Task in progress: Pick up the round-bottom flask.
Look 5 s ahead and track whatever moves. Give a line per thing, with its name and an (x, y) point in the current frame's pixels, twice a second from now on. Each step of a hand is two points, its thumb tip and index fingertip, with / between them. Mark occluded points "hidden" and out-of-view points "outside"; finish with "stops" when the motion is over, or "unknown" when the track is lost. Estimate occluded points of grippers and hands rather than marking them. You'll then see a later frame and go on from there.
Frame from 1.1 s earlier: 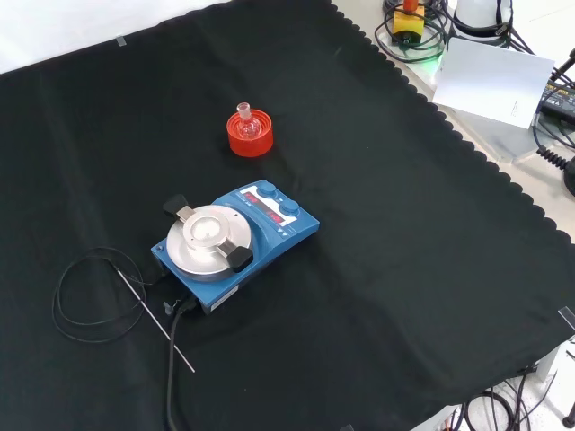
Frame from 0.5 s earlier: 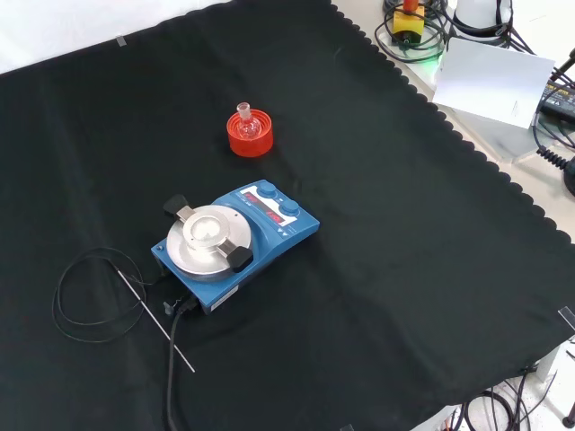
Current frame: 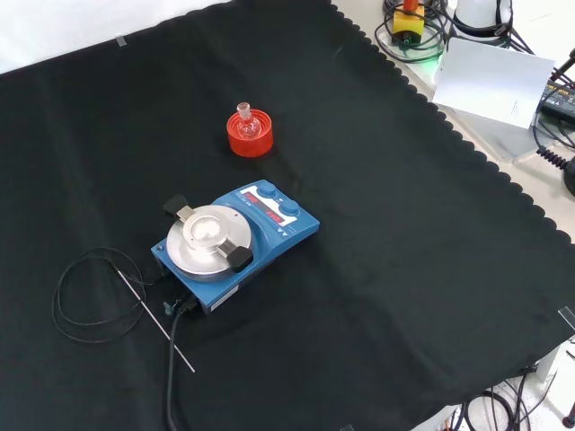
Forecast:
white five-fingered robot hand: outside outside (257, 45)/(211, 33) (256, 62)/(213, 52) (256, 83)/(215, 75) (255, 104)/(217, 98) (256, 111)/(220, 107) (257, 115)/(223, 110) (256, 115)/(224, 110) (255, 116)/(226, 112) (253, 116)/(228, 112)

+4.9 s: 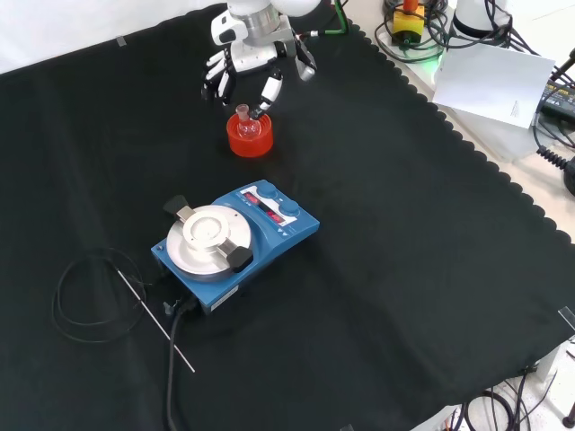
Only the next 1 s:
small glass round-bottom flask: (247, 124) (246, 122) (238, 101)
white five-fingered robot hand: (252, 117)/(228, 113) (253, 115)/(228, 110) (249, 94)/(221, 86)

